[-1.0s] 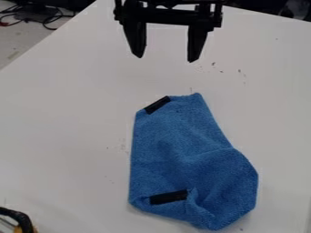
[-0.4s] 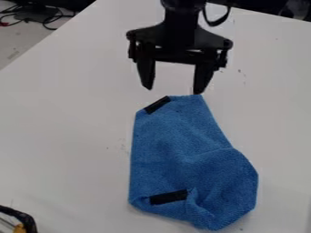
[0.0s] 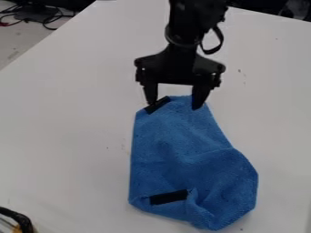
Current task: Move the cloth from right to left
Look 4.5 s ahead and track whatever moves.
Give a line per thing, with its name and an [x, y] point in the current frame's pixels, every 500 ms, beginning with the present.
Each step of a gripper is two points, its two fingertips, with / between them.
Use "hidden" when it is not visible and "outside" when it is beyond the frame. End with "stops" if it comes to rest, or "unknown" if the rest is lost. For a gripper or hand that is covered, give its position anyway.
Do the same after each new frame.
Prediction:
blue cloth: [189, 165] [189, 165] [189, 165] [189, 165] [188, 164] [170, 163] [134, 160] [98, 158] [91, 158] [91, 158]
black robot gripper: [152, 105]/[195, 109] [149, 119]/[189, 121] [147, 128]/[185, 130] [143, 132]/[179, 134] [138, 138]/[173, 139] [118, 138]/[152, 140] [83, 137]/[117, 140] [47, 136]/[81, 139] [46, 122]/[82, 125] [52, 108]/[91, 111]

